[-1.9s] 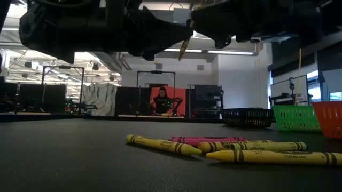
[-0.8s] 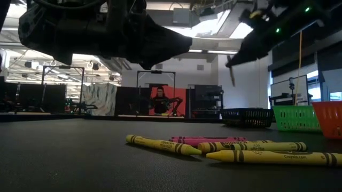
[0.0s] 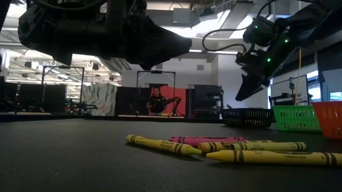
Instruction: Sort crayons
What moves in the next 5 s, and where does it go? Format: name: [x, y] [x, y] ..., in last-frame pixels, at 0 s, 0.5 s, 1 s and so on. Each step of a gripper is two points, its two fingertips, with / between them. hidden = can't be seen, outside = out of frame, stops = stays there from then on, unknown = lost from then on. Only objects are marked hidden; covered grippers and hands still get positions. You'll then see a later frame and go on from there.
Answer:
yellow-green crayon: [163, 145] [163, 145] [163, 145] [166, 145] [144, 103] [182, 45] [200, 22] [195, 22] [191, 21] [241, 39] hidden
yellow-green crayon: [265, 148] [265, 148] [265, 148] [265, 148] [271, 150] [275, 152] stops
yellow crayon: [240, 146] [240, 146] [240, 146] [242, 146] [249, 147] stops
left gripper: [192, 41]/[189, 49] [170, 79]/[174, 80] [148, 116]/[160, 111] [151, 144]/[159, 137] [132, 108]/[139, 100] [180, 46]/[181, 46] [203, 20]/[201, 23] [200, 19]/[198, 22] [199, 18]/[198, 21] [198, 25]/[196, 33] [200, 24]/[198, 36]
right gripper: [239, 100]/[236, 99] [238, 84]/[235, 81] [237, 68]/[235, 63] [235, 77]/[232, 72] [239, 78]/[236, 72] [223, 58]/[219, 54] [204, 39]/[201, 36] [195, 24]/[193, 21] [192, 10]/[190, 7] [239, 30]/[240, 26] outside

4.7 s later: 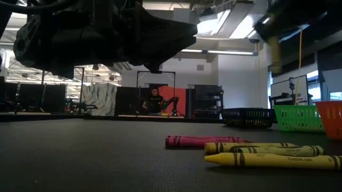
yellow-green crayon: [276, 152] [276, 152] [276, 152] [276, 152] [276, 152] [277, 152] [280, 153] [285, 136] [300, 70] hidden hidden
left gripper: [197, 29]/[196, 40] [202, 21]/[200, 33] [202, 22]/[200, 34] [202, 23]/[200, 35] [202, 25]/[200, 36] [202, 25]/[200, 37] [202, 25]/[201, 37] [203, 25]/[201, 37] [203, 29]/[201, 40] [209, 50]/[207, 59] [225, 105]/[223, 108]
right gripper: [270, 42]/[273, 37] outside outside outside [304, 126]/[337, 127] [312, 143]/[309, 138] [315, 153]/[292, 146] [313, 137]/[298, 132] [322, 76]/[313, 69] outside outside

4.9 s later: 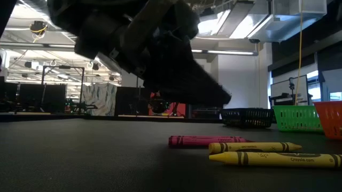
pink crayon: [208, 140] [208, 140] [208, 139] [218, 126] [249, 66] [239, 27] [240, 37] [242, 48] [289, 71] hidden hidden
pink crayon: [211, 141] [211, 141] [216, 145] stops
left gripper: [230, 97]/[228, 102] [202, 134]/[204, 131] [198, 139]/[199, 136] [206, 130]/[206, 126] [239, 74]/[238, 71] [231, 38]/[231, 36] [230, 48]/[230, 45] [228, 58]/[229, 53] [226, 67]/[227, 62] stops
right gripper: outside [330, 76]/[328, 73] [327, 68]/[324, 65] [303, 69]/[300, 65] [270, 70]/[266, 66] [247, 46]/[243, 42] [246, 41]/[243, 38] [245, 36]/[242, 33] [286, 59]/[284, 55] [312, 93]/[308, 91] [284, 80]/[280, 77]

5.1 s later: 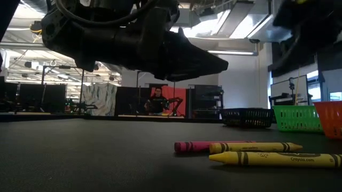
pink crayon: [218, 146] [218, 146] [218, 146] [220, 146] [218, 104] [217, 62] [216, 19] [211, 17] [206, 15] [240, 44] [285, 74]
left gripper: [226, 68]/[228, 63] [213, 116]/[215, 108] [191, 137]/[197, 129] [193, 151]/[198, 144] [198, 111]/[200, 107] [202, 70]/[202, 69] [207, 30]/[205, 32] [207, 24]/[205, 26] [206, 18]/[205, 20] [207, 36]/[204, 43] [207, 44]/[205, 50]
right gripper: [276, 75]/[272, 72] [258, 75]/[254, 71] [235, 81]/[232, 76] [235, 83]/[231, 78] [233, 60]/[230, 55] [231, 38]/[229, 33] [229, 15]/[227, 11] [222, 11]/[219, 8] [215, 7]/[212, 5] [239, 37]/[237, 34] [287, 73]/[284, 71]

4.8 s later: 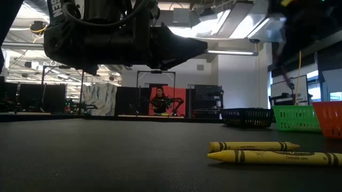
yellow crayon: [254, 147] [254, 147] [254, 147] [254, 147] [254, 147] [253, 147] [251, 146] [255, 130] [264, 65] [241, 54] hidden
left gripper: [207, 45]/[205, 51] [208, 43]/[205, 49] [208, 41]/[206, 48] [208, 47]/[206, 54] [209, 53]/[207, 59] stops
right gripper: [281, 64]/[278, 62] [297, 87]/[293, 84] [279, 83]/[275, 80] [259, 81]/[254, 77] [255, 100]/[245, 97] [271, 122]/[241, 124] [262, 140]/[244, 136] [264, 132]/[252, 126] [272, 68]/[267, 63] [244, 61]/[242, 58] [246, 86]/[243, 84]

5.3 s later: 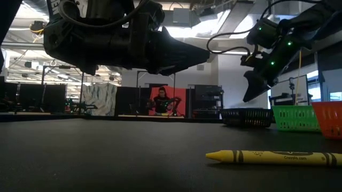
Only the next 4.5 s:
yellow crayon: [277, 158] [277, 158] [277, 158] [277, 158] [277, 158] [277, 158] [270, 155] [276, 96] [251, 68] [245, 88]
right gripper: [246, 102]/[243, 100] [231, 80]/[229, 77] [271, 75]/[251, 79] [307, 80]/[264, 95] [299, 106]/[258, 114] [289, 151]/[252, 143] [271, 158]/[254, 148] [278, 99]/[269, 93] [251, 69]/[247, 67] [245, 89]/[242, 87]

